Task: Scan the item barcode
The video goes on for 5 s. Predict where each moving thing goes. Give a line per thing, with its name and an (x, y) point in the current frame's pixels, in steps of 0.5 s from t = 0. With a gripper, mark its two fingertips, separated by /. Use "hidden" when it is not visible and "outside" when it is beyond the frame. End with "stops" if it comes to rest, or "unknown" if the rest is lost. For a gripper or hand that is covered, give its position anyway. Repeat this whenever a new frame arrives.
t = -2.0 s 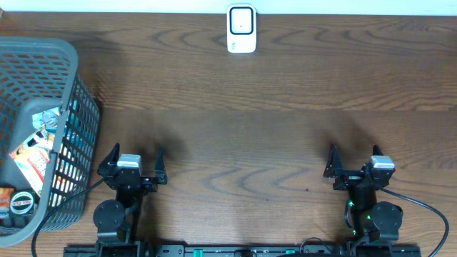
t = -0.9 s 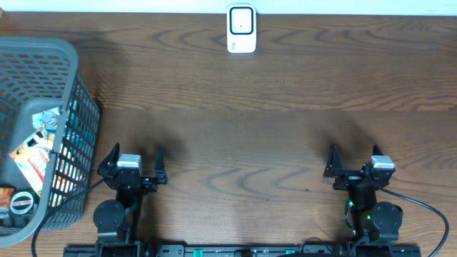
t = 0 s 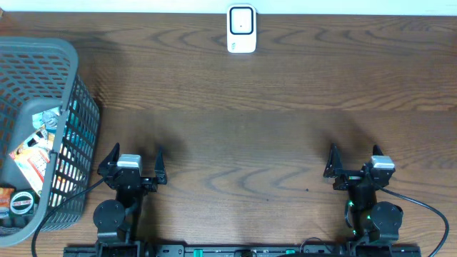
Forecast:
blue mouthwash bottle: (66, 126) (66, 126) (66, 126) (66, 126) hidden hidden (66, 126) (66, 126) (66, 126) (66, 127) (50, 119)
robot's left gripper: (121, 144)/(159, 147) (121, 144)/(159, 147) (120, 144)/(159, 147) (131, 141)/(168, 148) (106, 96)/(151, 99) (113, 92)/(157, 95) (16, 99)/(50, 61) (20, 133)/(39, 96) (44, 148)/(62, 115) (63, 143)/(69, 130) (51, 133)/(56, 122)

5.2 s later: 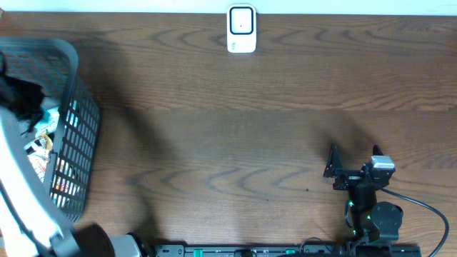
blue mouthwash bottle: (39, 114) (82, 86) (241, 110) (239, 134) (238, 131) stops
yellow snack bag: (41, 168) (41, 168) (41, 168) (41, 168) (41, 168) (41, 168) (41, 168) (41, 168) (41, 168) (39, 167) (33, 162)
robot's left gripper: (24, 114)/(28, 101) (71, 75)/(78, 63) (229, 116)/(240, 121) (233, 130)/(240, 138) (235, 121)/(249, 136) (217, 75)/(248, 102) outside/(24, 65) (0, 171)/(21, 133) (32, 184)/(60, 159) (47, 182)/(61, 169) (54, 173)/(55, 172)

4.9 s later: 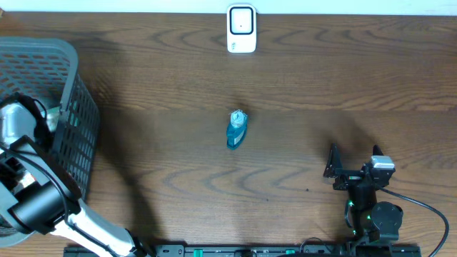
yellow snack bag: (34, 163) (30, 160) (32, 157) (44, 158) (40, 151) (17, 114) (11, 74) (61, 60) (144, 96) (195, 120) (196, 124)
robot's left gripper: (55, 177)/(56, 176) (25, 146)/(26, 145) (19, 143)/(21, 138) (39, 178)/(59, 146) (56, 175)/(73, 148) (45, 144)/(46, 142) outside (104, 49)/(106, 48) (174, 109)/(176, 108) (172, 124)/(203, 120) (185, 99)/(186, 99)

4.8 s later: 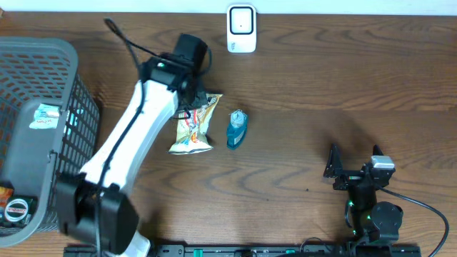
yellow snack bag: (196, 124) (196, 124) (206, 122) (210, 121) (210, 121) (212, 123) (209, 122) (205, 120) stops
robot's left gripper: (183, 102)/(190, 100) (193, 119)/(194, 119) (184, 142)/(213, 129) (173, 107)/(190, 97) (197, 116)/(203, 103) (209, 131)/(211, 125) (206, 136)/(216, 108) (173, 75)/(187, 41) (6, 106)/(29, 58) (19, 142)/(28, 103) (49, 139)/(59, 107)

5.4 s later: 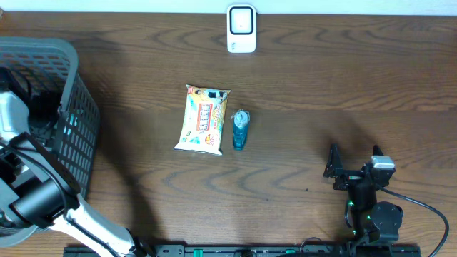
pale teal wipes packet: (53, 118) (53, 118) (28, 97) (100, 79) (217, 79) (281, 108) (271, 130) (266, 132) stops
robot's left gripper: (57, 139)/(66, 108) (64, 132)/(67, 121) (43, 118)/(44, 115) (82, 84)/(84, 81) (237, 99)/(241, 99) (280, 117)/(283, 116) (267, 131)/(282, 130) (277, 91)/(309, 94) (95, 61)/(144, 43) (4, 160)/(16, 117) (20, 198)/(24, 161)

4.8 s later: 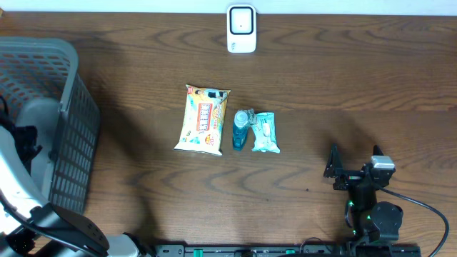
robot's left gripper: (22, 189)/(27, 151) (20, 216)/(28, 180) (3, 228)/(13, 191) (13, 229)/(26, 195) (10, 227)/(22, 193) (21, 211)/(28, 176) (22, 207)/(30, 180) (26, 204)/(32, 182) (12, 184)/(16, 161) (8, 88)/(15, 68) (168, 37)/(185, 32)

